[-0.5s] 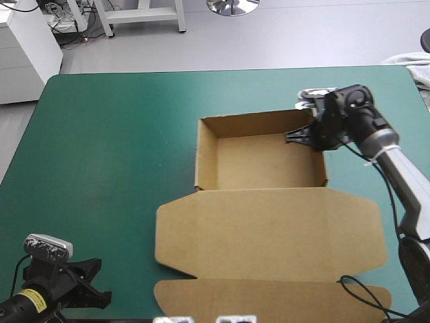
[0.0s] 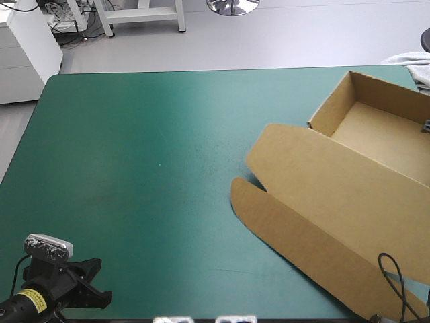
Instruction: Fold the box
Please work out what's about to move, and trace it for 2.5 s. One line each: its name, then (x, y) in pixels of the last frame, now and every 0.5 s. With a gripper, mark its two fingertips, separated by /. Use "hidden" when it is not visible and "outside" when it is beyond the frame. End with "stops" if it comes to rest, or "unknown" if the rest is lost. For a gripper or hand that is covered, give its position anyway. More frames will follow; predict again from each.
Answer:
brown cardboard box: (359, 196) (364, 202) (368, 205) stops
right gripper: outside outside outside (409, 152)/(427, 144) (377, 207)/(387, 204) (365, 258)/(371, 256)

